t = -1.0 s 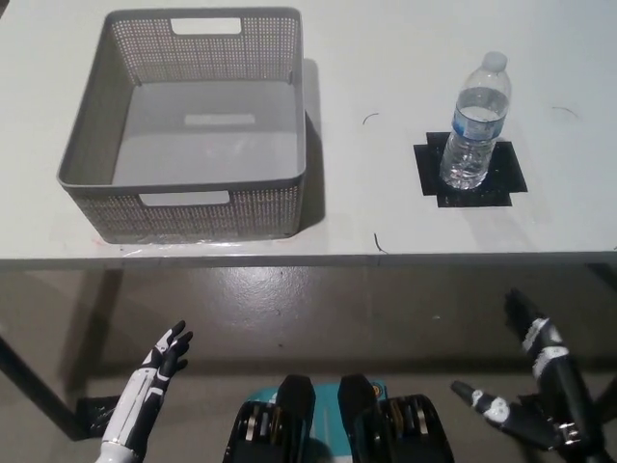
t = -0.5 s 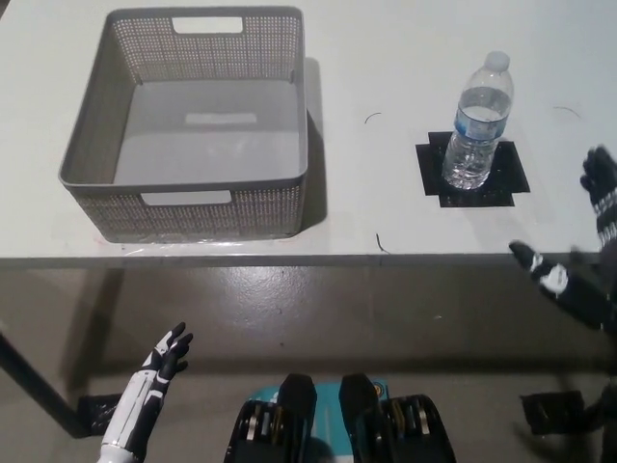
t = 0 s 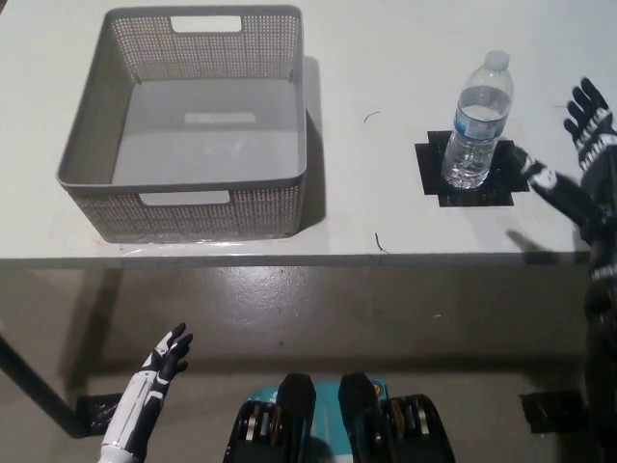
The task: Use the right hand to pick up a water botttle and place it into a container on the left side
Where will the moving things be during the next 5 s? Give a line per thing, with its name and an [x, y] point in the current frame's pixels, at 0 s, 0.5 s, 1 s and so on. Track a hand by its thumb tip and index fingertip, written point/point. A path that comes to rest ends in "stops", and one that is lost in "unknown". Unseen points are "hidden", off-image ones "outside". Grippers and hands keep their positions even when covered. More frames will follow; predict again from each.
clear plastic water bottle: [477, 124] [477, 124] [474, 122] [461, 114] [443, 97] [329, 16] [228, 21] [243, 95] [253, 136] stops
left robot hand: [173, 356]/[183, 324] [172, 358]/[183, 326] [172, 358]/[183, 326] [173, 356]/[185, 324] [175, 354]/[187, 322] [177, 356]/[189, 324] [182, 353]/[197, 321] [184, 334]/[200, 301] [193, 331]/[209, 299] [194, 333]/[210, 301] [192, 336]/[209, 304]
right robot hand: [510, 149]/[585, 79] [473, 107]/[537, 56] [445, 102]/[492, 79] [436, 98]/[451, 92] [423, 81]/[436, 78] [318, 14]/[334, 13] [190, 0]/[216, 0] [212, 83]/[239, 42] [194, 117]/[237, 46] [247, 41]/[308, 0] [338, 185]/[394, 92]

